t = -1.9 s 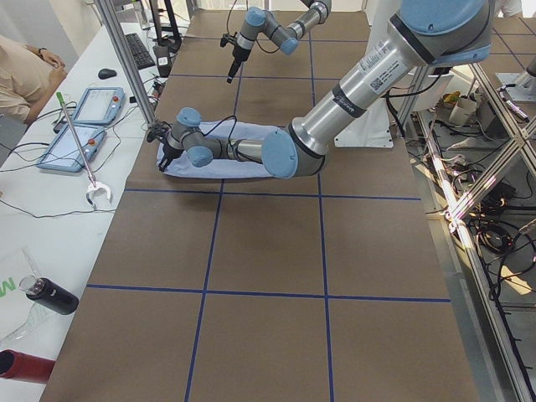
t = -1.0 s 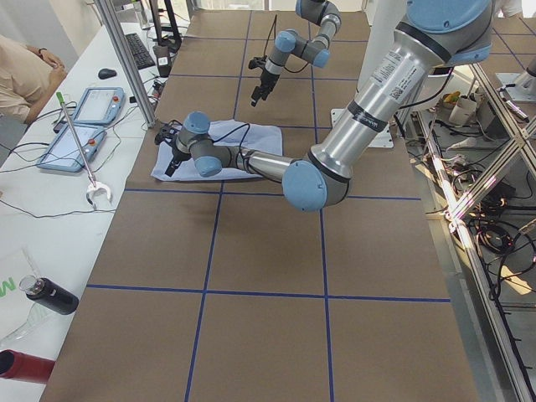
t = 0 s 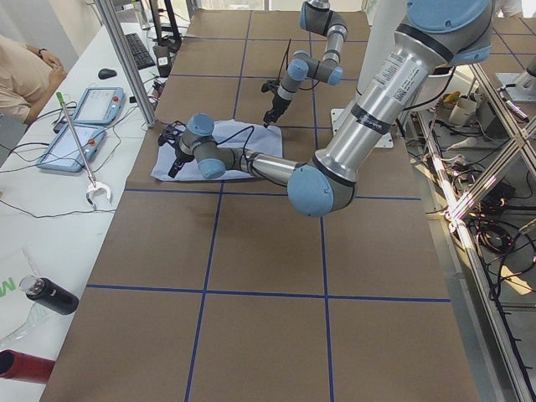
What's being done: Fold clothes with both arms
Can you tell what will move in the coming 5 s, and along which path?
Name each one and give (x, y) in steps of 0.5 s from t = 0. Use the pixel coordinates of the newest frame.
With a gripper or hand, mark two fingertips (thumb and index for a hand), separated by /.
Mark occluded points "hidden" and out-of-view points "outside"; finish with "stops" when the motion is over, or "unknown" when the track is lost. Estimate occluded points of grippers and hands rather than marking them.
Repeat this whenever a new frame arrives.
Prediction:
light blue shirt: (219, 150) (219, 150) (219, 150) (219, 150) (223, 148) (226, 146) (230, 143) (233, 141) (237, 138) stops
robot's left gripper: (172, 176)/(183, 160) (172, 176)/(183, 160) (172, 176)/(183, 160) (172, 175)/(183, 160) (172, 175)/(183, 160) (175, 171)/(186, 155) (210, 152)/(216, 133) (273, 146)/(274, 125) (300, 152)/(296, 134) (302, 150)/(297, 137) (302, 152)/(297, 140)
robot's right gripper: (265, 127)/(273, 122) (267, 129)/(274, 124) (268, 130)/(275, 125) (270, 130)/(276, 126) (272, 131)/(275, 128) (271, 124)/(271, 124) (274, 107)/(275, 106) (276, 101)/(276, 101) stops

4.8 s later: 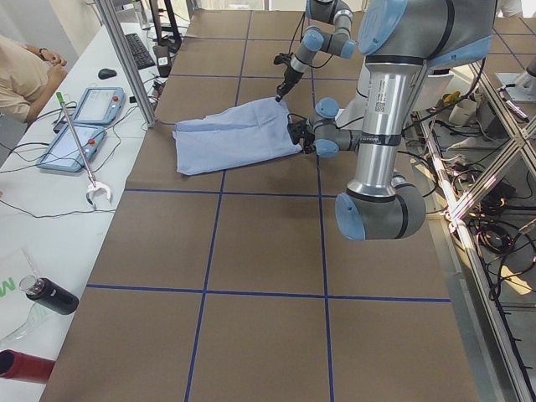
light blue shirt: (237, 138) (237, 138) (237, 138) (240, 136) (257, 129) (267, 127) (269, 133) (264, 134) (260, 135) stops
robot's left gripper: (302, 152)/(297, 139) (300, 151)/(296, 140) (298, 149)/(296, 144) (297, 142)/(297, 142) (304, 117)/(304, 117) (317, 93)/(317, 93) (283, 111)/(283, 111) (255, 129)/(255, 129) (240, 148)/(239, 148) (235, 160)/(235, 160) (234, 160)/(234, 157)
robot's right gripper: (277, 101)/(278, 101) (277, 101)/(278, 101) (278, 101)/(278, 101) (278, 101)/(278, 100) (293, 88)/(293, 87) (301, 69)/(301, 69) (280, 76)/(280, 76) (249, 92)/(250, 92) (229, 109)/(230, 109) (228, 115)/(228, 115) (228, 117)/(229, 116)

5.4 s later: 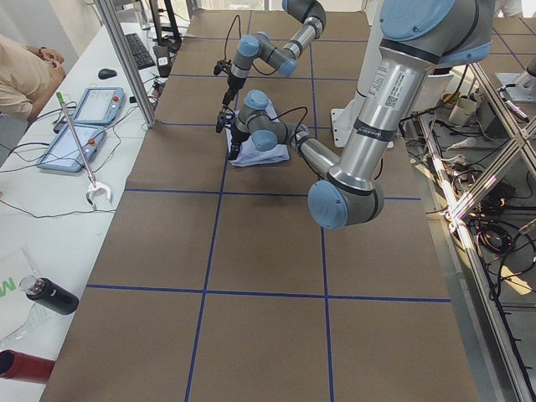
human hand with wristwatch on the left: (57, 60)/(63, 61) (56, 60)/(62, 61) (56, 59)/(62, 61) (56, 59)/(62, 60) (57, 58)/(64, 60) (57, 59)/(64, 61) (57, 58)/(64, 60) (56, 54)/(64, 54) (57, 48)/(64, 48) (58, 48)/(63, 49) (56, 53)/(62, 55)
robot's left gripper: (230, 159)/(233, 145) (224, 162)/(232, 146) (213, 178)/(226, 163) (207, 228)/(224, 209) (228, 284)/(240, 257) (253, 295)/(260, 265) (254, 285)/(261, 254) (251, 280)/(259, 250) stops
robot's right gripper: (225, 110)/(231, 102) (234, 61)/(236, 51) (253, 16)/(250, 8) (274, 6)/outside stops

